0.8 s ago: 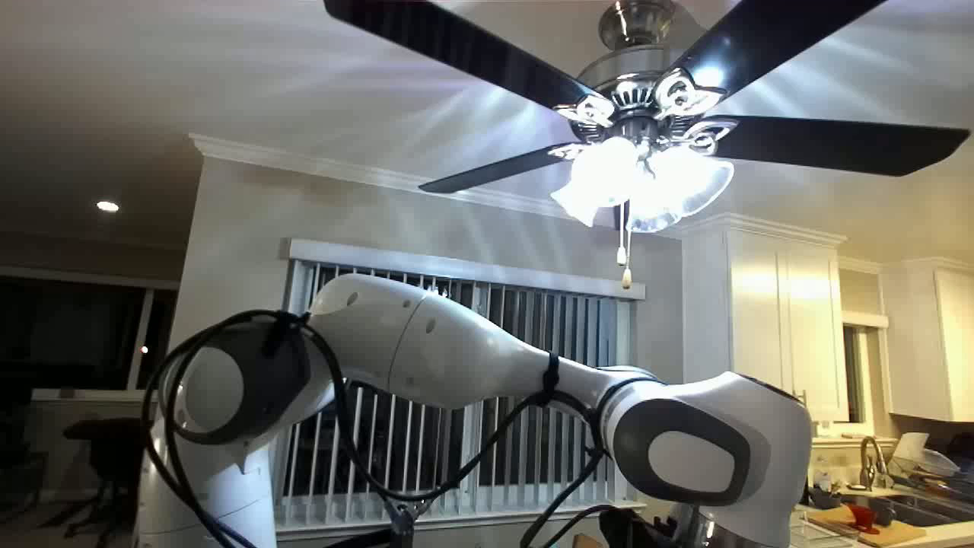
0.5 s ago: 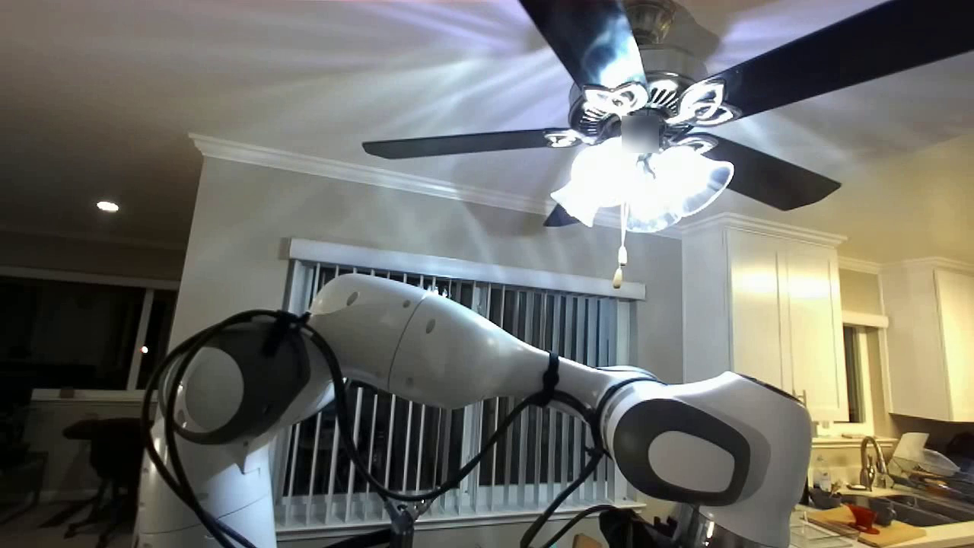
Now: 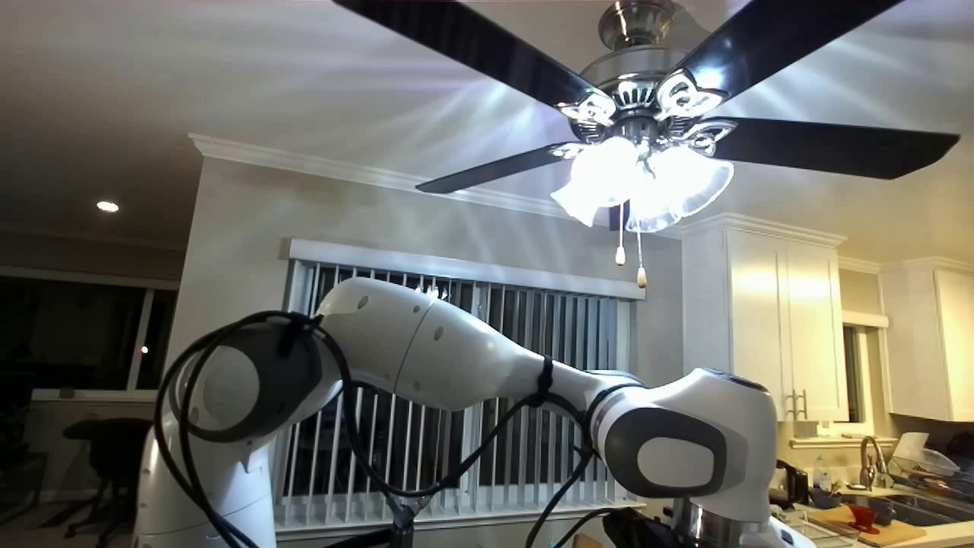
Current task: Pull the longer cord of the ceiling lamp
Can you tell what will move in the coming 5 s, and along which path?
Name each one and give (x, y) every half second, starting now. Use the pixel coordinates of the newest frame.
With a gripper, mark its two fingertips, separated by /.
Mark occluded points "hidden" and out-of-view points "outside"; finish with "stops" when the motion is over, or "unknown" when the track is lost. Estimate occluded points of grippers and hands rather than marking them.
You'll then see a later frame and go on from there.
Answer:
gripper: outside outside (679, 506)/(633, 484) (635, 416)/(593, 411) (620, 343)/(583, 350) (611, 298)/(578, 312) (611, 296)/(578, 310) (612, 280)/(580, 295) (656, 296)/(622, 313) (658, 269)/(624, 287) (676, 265)/(642, 284)

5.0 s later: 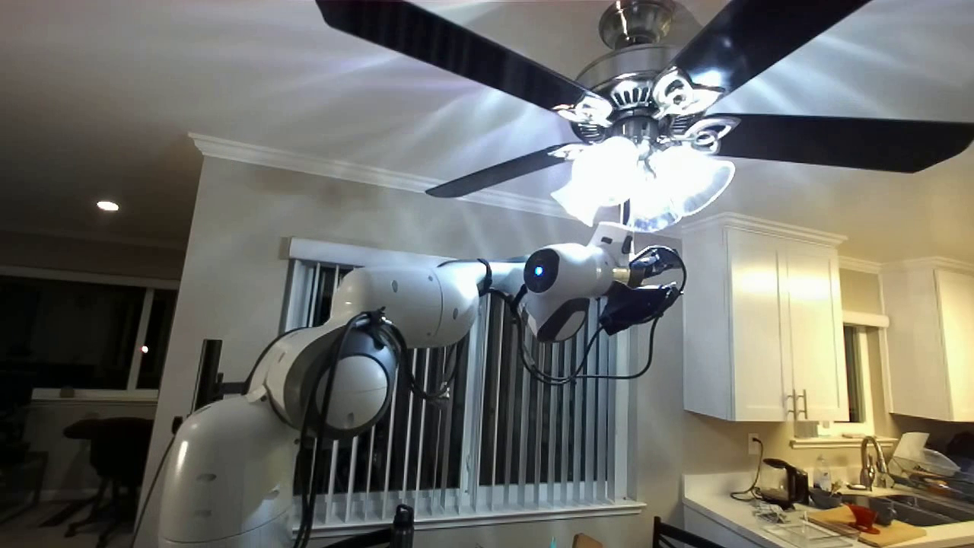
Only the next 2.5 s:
gripper: (676, 265)/(642, 284) (674, 273)/(655, 283) (663, 272)/(660, 273) (671, 282)/(669, 283) (656, 279)/(650, 283) (660, 285)/(637, 296)

